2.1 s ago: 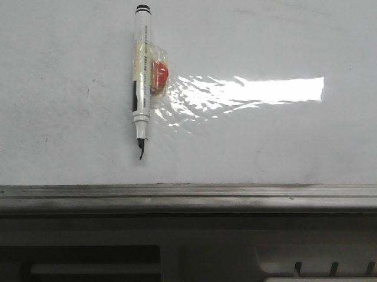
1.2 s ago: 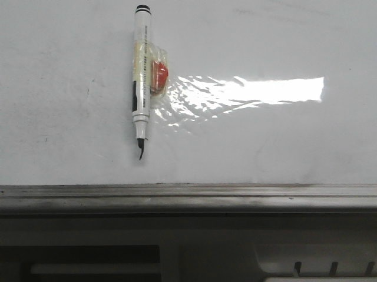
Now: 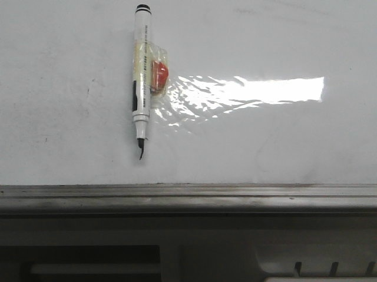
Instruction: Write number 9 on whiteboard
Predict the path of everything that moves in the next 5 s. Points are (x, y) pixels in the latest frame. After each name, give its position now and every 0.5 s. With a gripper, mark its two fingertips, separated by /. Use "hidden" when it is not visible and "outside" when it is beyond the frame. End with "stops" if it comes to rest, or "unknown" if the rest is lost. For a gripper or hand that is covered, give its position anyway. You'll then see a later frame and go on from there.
white marker with taped red magnet: (143, 76) (143, 76) (143, 76) (143, 76) (143, 76) (147, 73) (163, 59) (193, 46) (212, 50) (251, 41) (337, 8)
left black gripper: outside outside outside outside (129, 93)/(100, 107) (161, 113)/(138, 119) (170, 128)/(153, 126) (196, 152)/(177, 144) (211, 160)/(191, 151) (200, 145)/(183, 138) outside
right black gripper: outside outside outside outside outside outside outside outside (228, 11)/(250, 16) (181, 28)/(209, 32) outside

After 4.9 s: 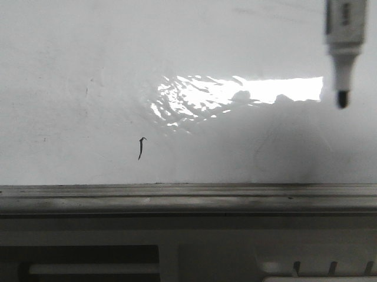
white marker with taped red magnet: (346, 9) (301, 6) (255, 4) (219, 2) (216, 5) (224, 6) (247, 2) (251, 7) (254, 58) (256, 80) (258, 67)
right black gripper: outside outside outside outside outside (205, 0)/(221, 0) outside (242, 0)/(254, 0) (235, 58)/(250, 57) (233, 82)/(249, 80) (234, 65)/(251, 63)

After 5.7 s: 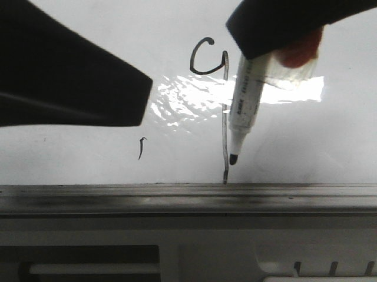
white marker with taped red magnet: (262, 50) (220, 50) (178, 50) (228, 36) (256, 24) (239, 32) (181, 52) (159, 54) (163, 56) (164, 59) (151, 85)
left black gripper: (147, 103)/(130, 105) (169, 107)/(147, 108) (191, 112)/(165, 112) (215, 143)/(185, 121) (222, 166)/(193, 119) (210, 157)/(185, 106) (210, 132)/(181, 109) (212, 132)/(182, 116) (209, 130)/(183, 117) (206, 128)/(183, 117) (184, 171)/(163, 159)
right black gripper: (237, 41)/(254, 38) (191, 38)/(213, 35) (144, 34)/(171, 32) (204, 22)/(226, 19) (239, 12)/(257, 9) (219, 18)/(238, 15) (154, 24)/(177, 23) (128, 29)/(152, 27) (130, 34)/(154, 31) (131, 36)/(156, 32) outside

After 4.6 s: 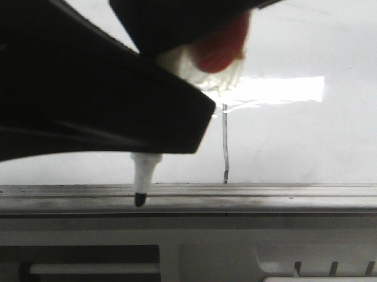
white marker with taped red magnet: (164, 60) (148, 91) (134, 89) (121, 79) (109, 70) (115, 72) (118, 65) (122, 73) (124, 78) stops
left black gripper: (205, 128)/(183, 118) (179, 182)/(158, 169) (162, 168)/(142, 158) (146, 136)/(129, 131) (131, 105)/(116, 104) (137, 102)/(121, 102) (140, 96)/(124, 97) (155, 77)/(101, 89) (164, 66)/(87, 84) outside outside

